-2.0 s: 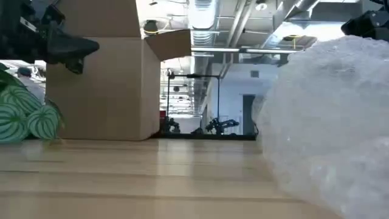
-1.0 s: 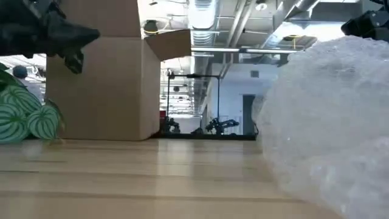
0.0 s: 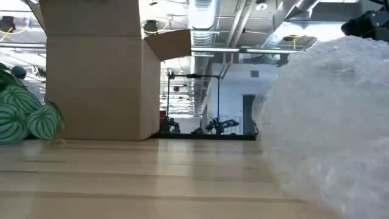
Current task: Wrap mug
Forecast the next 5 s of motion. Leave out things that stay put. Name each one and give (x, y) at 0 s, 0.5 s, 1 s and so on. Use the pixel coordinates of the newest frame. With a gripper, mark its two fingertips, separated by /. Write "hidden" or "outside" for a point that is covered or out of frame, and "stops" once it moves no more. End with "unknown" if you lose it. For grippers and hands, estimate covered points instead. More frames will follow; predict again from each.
open cardboard box: (103, 72) (103, 72) (110, 72) (115, 72) (115, 72) (118, 72) (121, 74) stops
blue and white floral mug: hidden hidden hidden hidden hidden hidden hidden (274, 123) (269, 121) (264, 120) (244, 97)
left gripper: outside outside (286, 26)/(233, 34) (275, 61)/(267, 66) outside (287, 60)/(274, 64) (288, 85)/(270, 93) (288, 102)/(270, 110) (279, 111)/(272, 114) (276, 113)/(271, 115) (255, 87)/(251, 87)

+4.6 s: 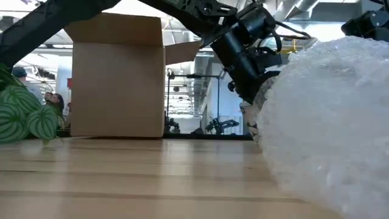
blue and white floral mug: (263, 119) (239, 91) (178, 58) (125, 31) (139, 29) hidden hidden hidden hidden hidden hidden
left gripper: (275, 113)/(271, 115) (251, 81)/(246, 80) outside outside outside outside outside outside outside outside outside
right gripper: (321, 55)/(338, 73) (321, 55)/(338, 73) (321, 55)/(338, 73) (321, 55)/(338, 73) (321, 55)/(338, 73) (321, 55)/(338, 73) (321, 55)/(338, 73) (321, 55)/(338, 73) (321, 55)/(338, 73) (310, 48)/(333, 71) outside

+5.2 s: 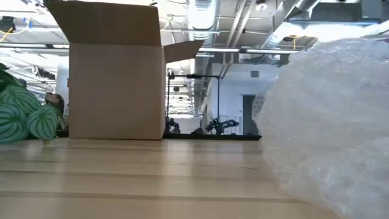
right gripper: outside outside (316, 82)/(307, 86) (314, 91)/(305, 94) (311, 105)/(302, 107) (308, 119)/(299, 120) (307, 120)/(299, 120) (308, 112)/(300, 113) (309, 105)/(301, 106) (312, 72)/(305, 73) outside

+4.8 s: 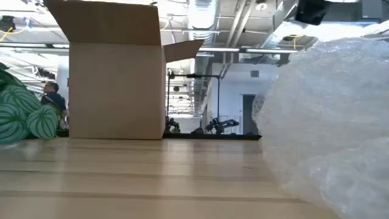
bubble wrap sheet: (329, 125) (329, 125) (321, 113) (303, 96) (292, 117) (291, 131) (291, 131) (291, 131) (284, 91) (238, 97) (192, 102)
right gripper: outside (301, 97)/(291, 99) (296, 69)/(290, 70) outside outside outside (266, 84)/(258, 91) (263, 127)/(258, 126) (266, 29)/(261, 29) outside outside

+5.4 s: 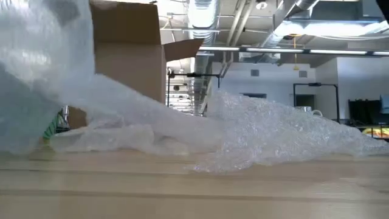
bubble wrap sheet: (155, 106) (148, 109) (148, 112) (151, 115) (155, 119) (145, 128) stops
right gripper: outside outside outside outside (363, 139)/(349, 135) (360, 115)/(342, 107) (328, 104)/(321, 105) (304, 126)/(300, 127) (277, 108)/(273, 110) (291, 120)/(285, 118) (287, 130)/(282, 128)

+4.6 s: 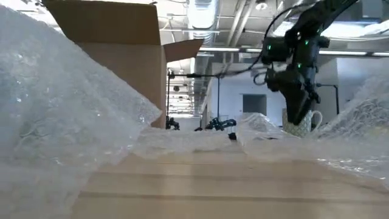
bubble wrap sheet: (146, 129) (146, 129) (145, 128) (145, 128) (145, 128) (145, 128) (145, 128) (145, 129) (154, 123) (157, 115) (143, 117)
right gripper: (297, 125)/(290, 122) (285, 131)/(280, 130) (250, 85)/(247, 96) (221, 49)/(220, 71) (216, 56)/(221, 77) (222, 60)/(230, 83) (267, 57)/(272, 85) (313, 53)/(314, 88) (331, 77)/(318, 91) (301, 82)/(295, 83) (277, 100)/(272, 99)

